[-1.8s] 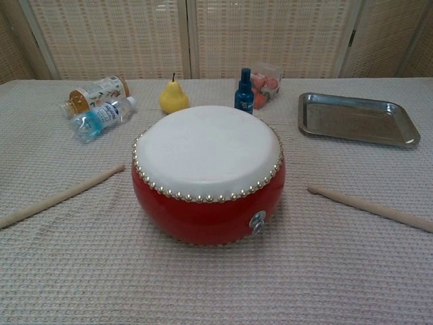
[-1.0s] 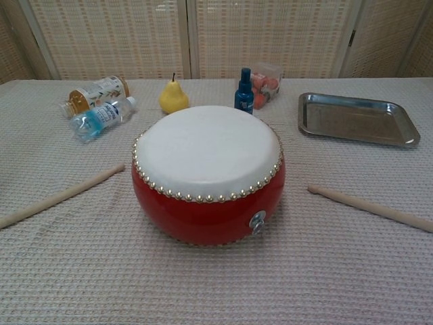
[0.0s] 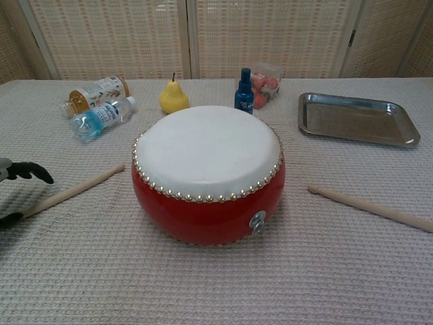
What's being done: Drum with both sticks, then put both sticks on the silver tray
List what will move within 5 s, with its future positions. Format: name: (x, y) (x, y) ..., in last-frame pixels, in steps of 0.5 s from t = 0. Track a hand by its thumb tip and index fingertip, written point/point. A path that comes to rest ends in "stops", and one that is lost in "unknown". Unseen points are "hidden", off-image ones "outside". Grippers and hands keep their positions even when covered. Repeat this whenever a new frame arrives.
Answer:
wooden drumstick: (57, 198) (57, 198) (39, 231) (22, 235) (21, 234) (22, 234) (22, 234) (22, 233) (32, 230) (21, 195) (8, 163)
left robot hand: (21, 216)/(52, 182) (22, 227)/(51, 194) (16, 222)/(31, 213) (3, 216)/(9, 209) (6, 217)/(32, 192) (16, 244)/(48, 219) (24, 258)/(47, 242) (29, 257)/(46, 248) (31, 252)/(44, 247) (13, 195)/(19, 186) (0, 146)/(6, 131)

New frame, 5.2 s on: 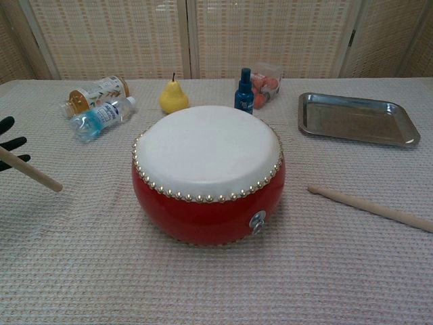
wooden drumstick: (7, 157) (7, 175) (6, 184) (6, 183) (8, 179) (7, 180) (7, 181) (7, 181) (6, 186) (7, 189) (14, 174)
left robot hand: (0, 139)/(12, 121) (0, 149)/(0, 135) (0, 152)/(2, 135) (0, 146)/(16, 132) (9, 132)/(23, 134) (20, 141)/(24, 144) (39, 161)/(33, 157) (55, 185)/(44, 173) (66, 209)/(51, 186) (68, 223)/(48, 197) (67, 216)/(48, 200)

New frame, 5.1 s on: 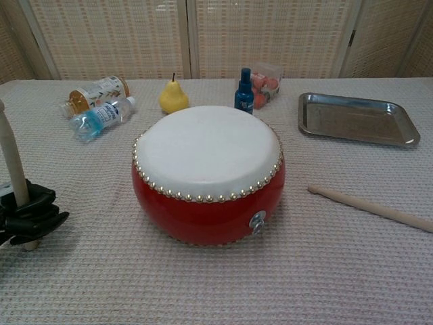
wooden drumstick: (16, 171) (8, 163) (1, 149) hidden hidden hidden hidden hidden hidden hidden hidden
wooden drumstick: (375, 209) (375, 209) (375, 209) (375, 209) (376, 209) (378, 205) (378, 191) (378, 191) (378, 191) (376, 187) (373, 150)
left robot hand: (67, 215)/(49, 201) (55, 202)/(39, 189) (42, 190)/(28, 176) outside outside outside outside outside outside outside outside
right robot hand: outside outside outside outside (432, 210)/(420, 157) (431, 226)/(399, 168) (410, 195)/(391, 165) (348, 188)/(338, 173) (345, 194)/(339, 181) (341, 189)/(338, 177) (355, 137)/(353, 122)

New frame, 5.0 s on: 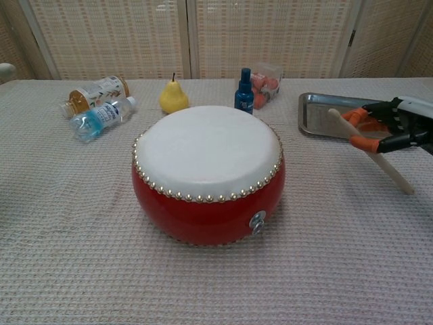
wooden drumstick: hidden hidden hidden hidden hidden hidden hidden hidden hidden (0, 106) (14, 93)
wooden drumstick: (372, 152) (391, 124) (402, 123) (406, 132) (409, 135) (410, 136) (413, 140) (412, 144) (397, 135) (395, 142) (367, 102)
left robot hand: outside outside outside outside outside outside outside outside outside (14, 129)/(5, 119) (41, 116)/(27, 110)
right robot hand: (351, 140)/(350, 125) (403, 93)/(396, 89) (414, 89)/(404, 89) (414, 95)/(392, 93) (403, 109)/(399, 111) (392, 133)/(395, 133) (385, 148)/(388, 151) (371, 157)/(371, 165) (364, 155)/(372, 162) (366, 156)/(376, 148) (354, 123)/(359, 116)

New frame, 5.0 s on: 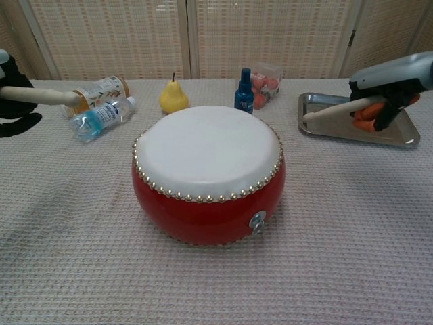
wooden drumstick: (14, 93) (74, 108) (98, 103) (116, 106) (120, 114) (126, 126) (121, 111) (114, 93) (119, 105) (129, 120) (121, 96)
wooden drumstick: (367, 102) (304, 92) (308, 91) (307, 90) (303, 89) (292, 74) (291, 80) (297, 98) (294, 89) (284, 69) (289, 88)
left robot hand: (41, 116)/(27, 110) (83, 125)/(70, 119) (97, 121)/(85, 115) (102, 120)/(93, 113) (103, 126)/(95, 120) (107, 135)/(100, 129) (104, 122)/(96, 116) (98, 106)/(89, 100) (100, 116)/(93, 110) (109, 132)/(102, 126) (103, 108)/(93, 102)
right robot hand: (354, 123)/(359, 116) (300, 112)/(302, 104) (304, 110)/(306, 103) (300, 111)/(303, 104) (298, 108)/(301, 101) (290, 92)/(293, 85) (288, 98)/(291, 90) (292, 116)/(295, 109) (290, 108)/(293, 101) (282, 87)/(286, 80) (285, 105)/(288, 98)

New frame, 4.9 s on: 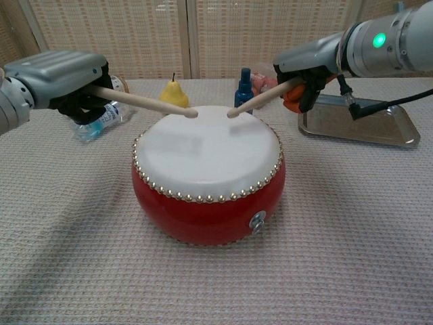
wooden drumstick: (122, 97) (116, 88) (130, 127) (87, 55) (55, 51) (27, 56) (17, 57) (13, 58) (37, 55) (88, 63) (130, 80)
wooden drumstick: (288, 86) (293, 95) (279, 53) (296, 104) (363, 54) (398, 73) (385, 102) (381, 119) (381, 121) stops
left robot hand: (104, 110)/(95, 104) (97, 101)/(88, 95) (110, 138)/(101, 133) (72, 75)/(60, 68) (49, 74)/(37, 68) (18, 82)/(8, 72) (9, 84)/(1, 72) (5, 84)/(0, 72) (30, 80)/(21, 70) (77, 85)/(66, 77) (111, 99)/(101, 92)
right robot hand: (284, 103)/(288, 96) (289, 112)/(292, 106) (274, 73)/(278, 66) (290, 124)/(293, 116) (350, 73)/(354, 66) (382, 88)/(386, 82) (371, 115)/(372, 104) (363, 113)/(357, 92) (356, 87)/(344, 66) (326, 70)/(311, 51) (260, 70)/(248, 53)

